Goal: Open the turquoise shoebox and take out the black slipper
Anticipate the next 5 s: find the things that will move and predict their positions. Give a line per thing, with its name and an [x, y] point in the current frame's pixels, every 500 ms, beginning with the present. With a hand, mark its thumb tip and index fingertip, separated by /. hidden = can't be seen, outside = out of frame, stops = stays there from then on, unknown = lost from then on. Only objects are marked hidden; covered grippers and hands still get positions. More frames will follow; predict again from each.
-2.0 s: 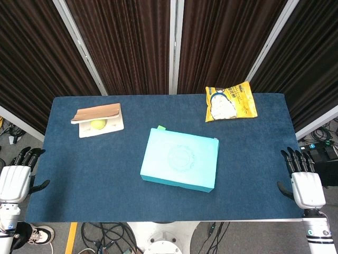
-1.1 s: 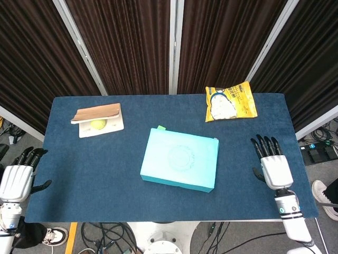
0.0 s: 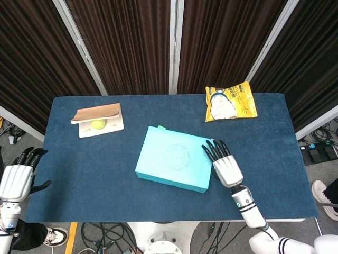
turquoise shoebox: [175, 159] [173, 159] [173, 159] [173, 159] [171, 159] [169, 159] [168, 159] [167, 158] [177, 149] [190, 140] [189, 138]
left robot hand: [51, 181]/[48, 151] [52, 182]/[49, 151] [54, 182]/[52, 152] [54, 182]/[52, 151] [53, 181]/[50, 151] [53, 181]/[51, 151] [54, 181]/[52, 151] stops
right robot hand: [212, 169]/[202, 146] [209, 174]/[198, 149] [220, 168]/[209, 144] [213, 165]/[201, 143] [208, 166]/[194, 146] [206, 166]/[191, 147] [208, 165]/[196, 150] [209, 164]/[201, 150] [217, 158]/[216, 142] [223, 141]/[234, 128] [238, 128]/[258, 110]

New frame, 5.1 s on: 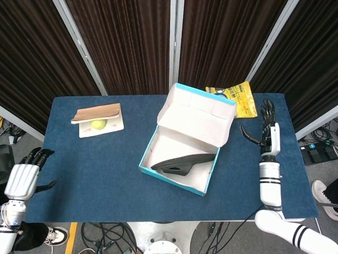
turquoise shoebox: [189, 138] [189, 138] [189, 138] [189, 138] [189, 138] [189, 138] [192, 144] stops
black slipper: [182, 164] [182, 165] [182, 165] [182, 165] [182, 165] [182, 163] [180, 152] [204, 147] [244, 152] [262, 160] [259, 160]
left robot hand: [56, 182]/[54, 152] [56, 181]/[54, 151] [55, 180]/[53, 151] [54, 180]/[52, 150] [53, 182]/[50, 151] [50, 180]/[46, 151] [51, 180]/[48, 151] [54, 180]/[52, 150] [58, 180]/[57, 150] [61, 181]/[61, 151] [62, 182]/[61, 151]
right robot hand: [241, 126]/[262, 106] [206, 147]/[214, 111] [194, 167]/[185, 135] [187, 178]/[174, 149] [180, 178]/[167, 150] [180, 173]/[172, 156] [180, 164]/[171, 143] [205, 161]/[197, 136] [245, 168]/[239, 140] [260, 170]/[265, 149] [254, 168]/[262, 150]

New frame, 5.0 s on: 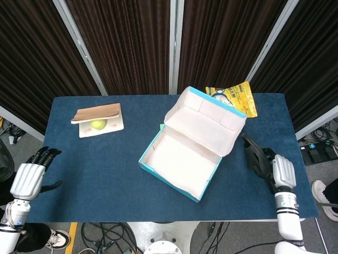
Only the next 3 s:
turquoise shoebox: [192, 144] [190, 144] [184, 146] stops
black slipper: [259, 160] [249, 158] [244, 163] [243, 176] stops
left robot hand: [62, 182]/[61, 151] [61, 182]/[60, 152] [62, 181]/[61, 152] [62, 181]/[62, 151] [59, 178]/[57, 148] [52, 175]/[49, 144] [50, 173]/[44, 143]
right robot hand: [254, 168]/[262, 150] [245, 164]/[253, 143] [245, 163]/[257, 130] [251, 159]/[265, 124] [260, 161]/[269, 126] [266, 172]/[272, 138] [268, 180]/[273, 147]

